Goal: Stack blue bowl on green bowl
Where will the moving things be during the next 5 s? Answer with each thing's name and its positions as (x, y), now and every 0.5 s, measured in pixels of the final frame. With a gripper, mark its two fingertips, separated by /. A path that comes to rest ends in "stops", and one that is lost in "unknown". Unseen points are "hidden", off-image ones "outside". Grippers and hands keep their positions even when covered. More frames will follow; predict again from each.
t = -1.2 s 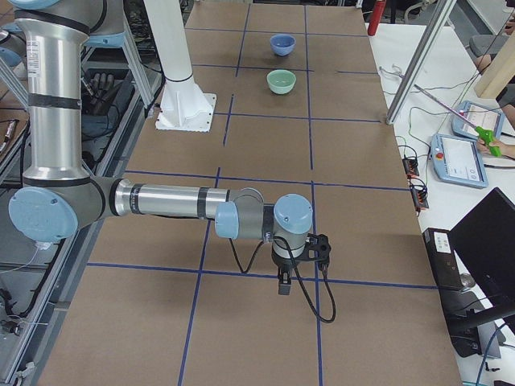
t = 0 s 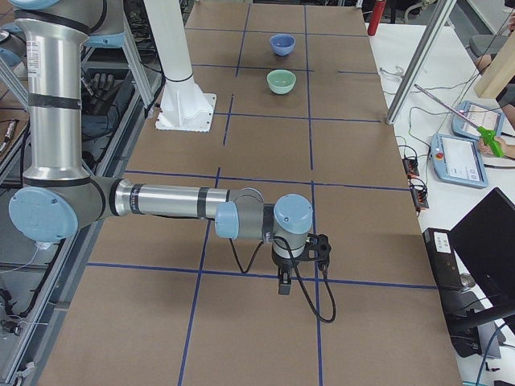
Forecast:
blue bowl: (282, 44) (282, 44) (282, 44) (282, 44) (282, 44) (281, 44) (281, 37) (284, 14) (285, 14) (283, 34) (281, 59)
left gripper: outside (285, 15)/(285, 12) (284, 24)/(284, 21) (282, 34)/(282, 30) (281, 42)/(281, 38) (280, 40)/(280, 38) (281, 32)/(281, 31) (284, 9)/(284, 7) (284, 9)/(284, 7) (281, 29)/(281, 28) (279, 53)/(279, 52)

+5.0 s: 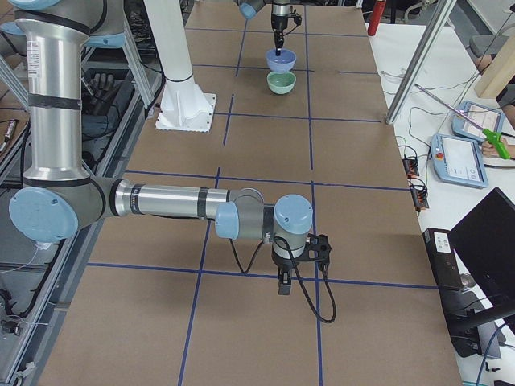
blue bowl: (281, 61) (281, 67) (281, 72) (282, 77) stops
left gripper: (278, 55)/(278, 54) (278, 61)/(278, 59) (279, 65)/(279, 63) (282, 63)/(282, 59) (292, 49)/(292, 45) (298, 40)/(298, 36) outside outside outside outside outside

